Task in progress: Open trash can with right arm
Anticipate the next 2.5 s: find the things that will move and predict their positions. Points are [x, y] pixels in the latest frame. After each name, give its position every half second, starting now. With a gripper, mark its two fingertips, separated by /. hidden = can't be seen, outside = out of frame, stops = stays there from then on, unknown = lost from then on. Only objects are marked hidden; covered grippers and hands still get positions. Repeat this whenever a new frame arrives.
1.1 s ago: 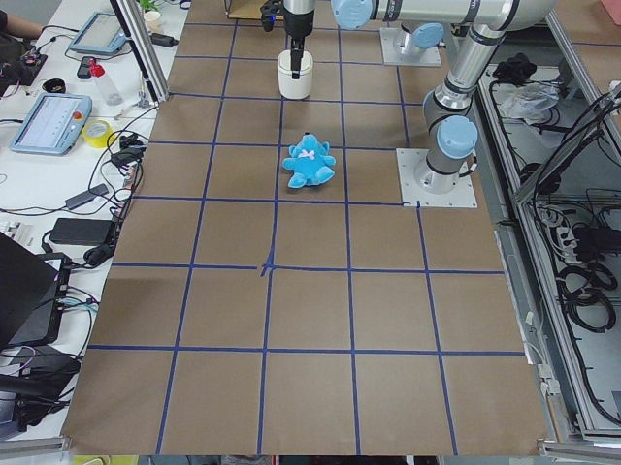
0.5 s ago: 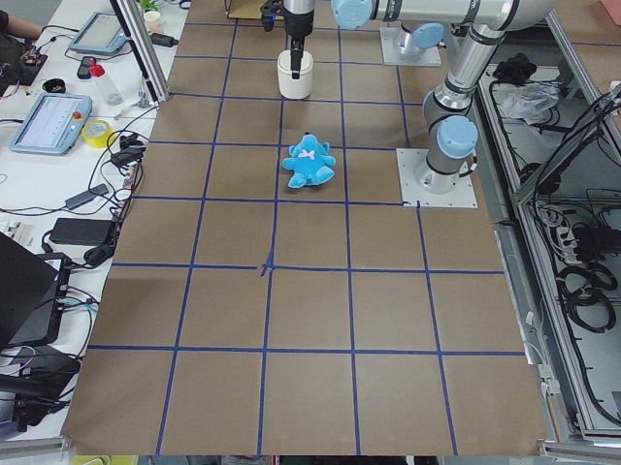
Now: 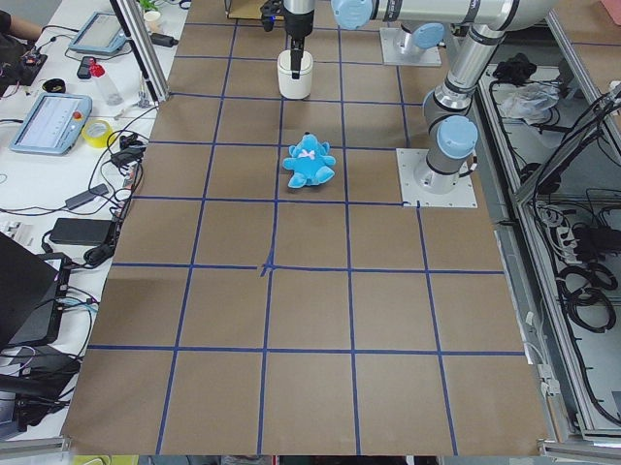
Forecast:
right gripper: [303, 32]/[303, 30] [303, 42]/[303, 40] [303, 50]/[303, 48] stops

